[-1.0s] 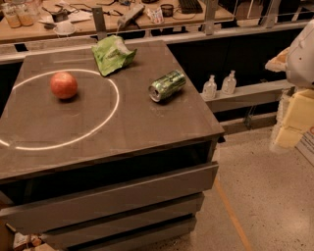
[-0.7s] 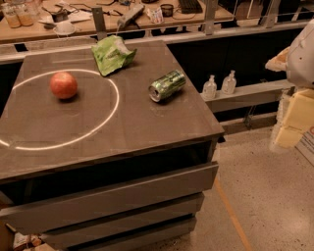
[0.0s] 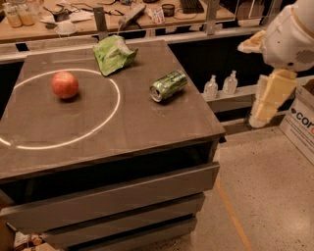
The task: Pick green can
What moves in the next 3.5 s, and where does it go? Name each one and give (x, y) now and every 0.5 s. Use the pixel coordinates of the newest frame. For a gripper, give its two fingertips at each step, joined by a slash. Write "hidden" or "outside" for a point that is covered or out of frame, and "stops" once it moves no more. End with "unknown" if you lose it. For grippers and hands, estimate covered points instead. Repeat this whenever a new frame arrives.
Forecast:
green soda can: (167, 86) (167, 86) (167, 86) (167, 86) (167, 86) (168, 87) (171, 80) (174, 73)
robot gripper: (256, 124)/(239, 48) (233, 111)/(211, 45) (210, 97)/(183, 41) (198, 100)/(168, 52) (185, 102)/(153, 63) (175, 103)/(153, 77) (173, 92)/(157, 73) (174, 83)/(160, 64)

